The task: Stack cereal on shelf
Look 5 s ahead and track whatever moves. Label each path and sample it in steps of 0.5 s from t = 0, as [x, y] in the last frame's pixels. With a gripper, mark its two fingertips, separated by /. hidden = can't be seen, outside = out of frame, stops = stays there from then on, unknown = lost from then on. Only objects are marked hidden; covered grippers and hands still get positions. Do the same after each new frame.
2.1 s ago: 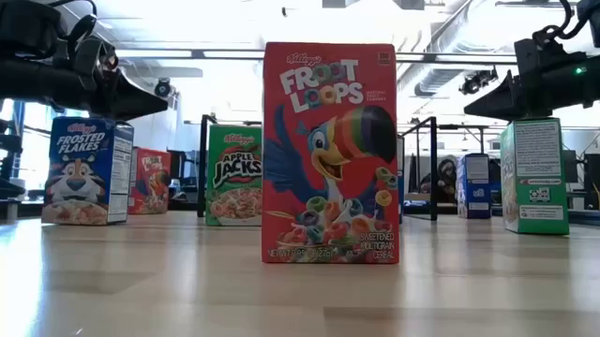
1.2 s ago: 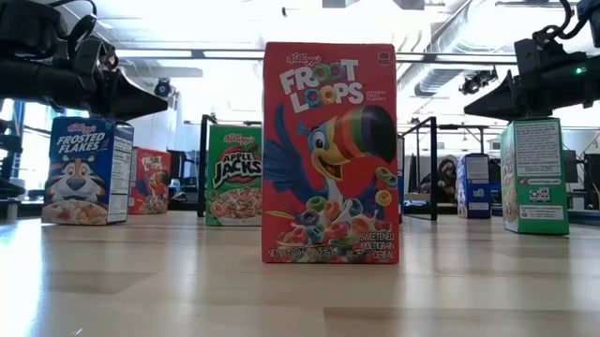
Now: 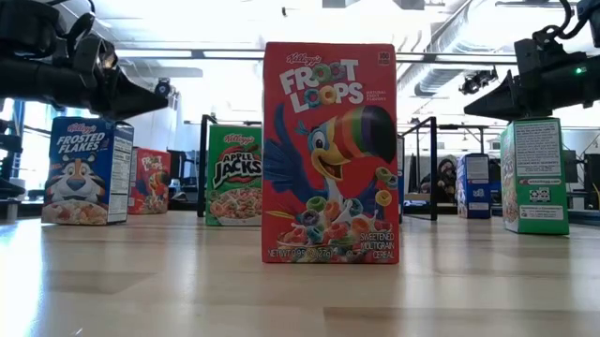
robot's left gripper: [168, 102]/[168, 101] [169, 84]/[169, 84] [168, 68]/[168, 68] [169, 75]/[169, 75] [175, 99]/[175, 99] [177, 104]/[177, 104] [177, 104]/[177, 104] [176, 108]/[176, 107] stops
robot's right gripper: [463, 110]/[463, 110] [463, 110]/[463, 110] [463, 109]/[463, 109] [462, 70]/[462, 70] [458, 51]/[460, 58] [413, 58]/[424, 73] [363, 96]/[379, 107] [358, 130]/[381, 135] [360, 158]/[383, 161] [360, 144]/[369, 146] [356, 104]/[357, 104]

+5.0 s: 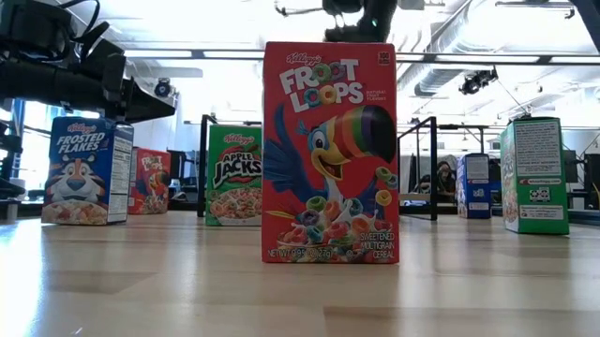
robot's left gripper: [175, 112]/[175, 111] [175, 111]/[175, 111] [175, 111]/[175, 111] [175, 111]/[176, 111] [177, 97]/[177, 97] [176, 80]/[177, 80] [186, 75]/[186, 75] [187, 69]/[188, 69] [151, 116]/[157, 115] [138, 135]/[149, 137] [133, 148]/[145, 150]
robot's right gripper: [356, 104]/[357, 104] [371, 134]/[369, 133] [371, 149]/[369, 147] [370, 148]/[368, 144] [365, 117]/[365, 115] [335, 95]/[335, 95] [301, 60]/[301, 60] [341, 60]/[341, 60] [351, 61]/[351, 61] stops

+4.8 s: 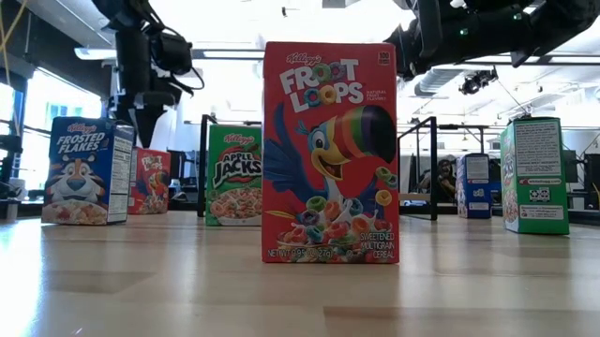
robot's left gripper: [135, 144]/[147, 146] [131, 157]/[142, 159] [143, 141]/[149, 141] [178, 58]/[182, 58] [257, 50]/[259, 48] [303, 117]/[304, 118] [312, 135]/[313, 136] [314, 133]/[315, 135] [303, 99]/[305, 103] [266, 130]/[267, 130] [285, 137]/[286, 137]

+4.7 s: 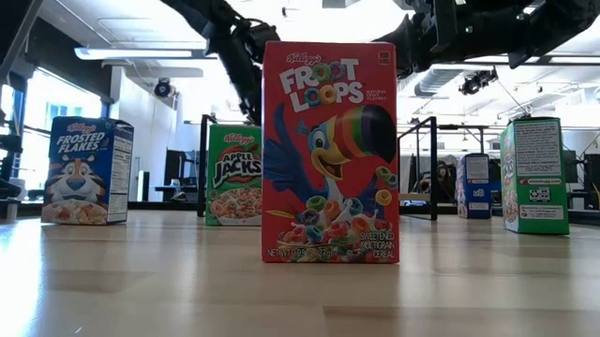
robot's left gripper: [275, 138]/[276, 138] [291, 143]/[291, 142] [301, 150]/[302, 150] [313, 155]/[314, 155] [312, 146]/[313, 146] [309, 150]/[310, 150] [318, 153]/[319, 153] [319, 151]/[320, 152] [319, 156]/[320, 156] [304, 156]/[305, 157] [310, 154]/[311, 154]
robot's right gripper: [351, 54]/[351, 54] [351, 54]/[351, 54] [351, 56]/[351, 56] [351, 57]/[351, 57] [351, 57]/[351, 57] [351, 59]/[351, 59] [351, 59]/[351, 59] [352, 61]/[352, 61] [352, 65]/[352, 65] stops

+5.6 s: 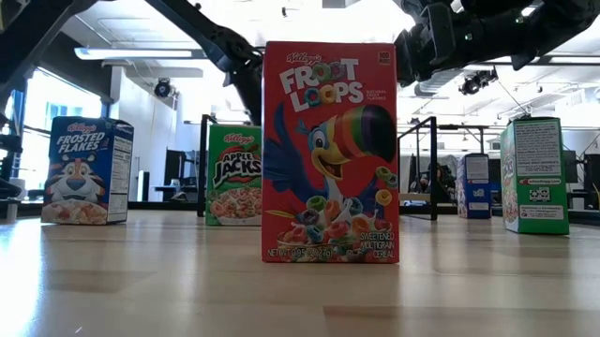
green Apple Jacks box: [237, 175] [237, 175] [237, 175] [237, 175] [237, 175] [237, 175] [237, 175] [237, 175] [237, 175] [242, 166] [254, 144]
robot's left gripper: [287, 162]/[288, 162] [302, 164]/[303, 164] [311, 162]/[312, 162] [313, 150]/[313, 150] [316, 116]/[317, 116] [293, 92]/[293, 91] [256, 98]/[256, 89] [248, 107]/[249, 93] [245, 136]/[247, 126] [236, 145]/[235, 139] [235, 144]/[234, 140]

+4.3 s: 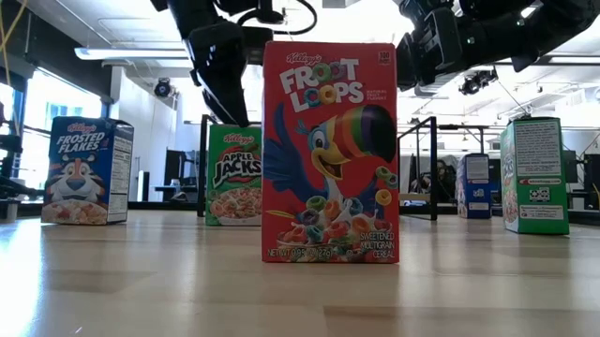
green Apple Jacks box: [237, 175] [249, 153] [261, 131] hidden hidden hidden hidden hidden hidden hidden hidden
robot's left gripper: [243, 140]/[244, 131] [235, 147]/[234, 142] [255, 111]/[253, 107] [267, 91]/[266, 88] [265, 116]/[266, 118] [276, 135]/[276, 137] [274, 136]/[272, 139] [272, 132]/[271, 136] [274, 108]/[274, 107] [272, 148]/[272, 148] [275, 159]/[275, 159]

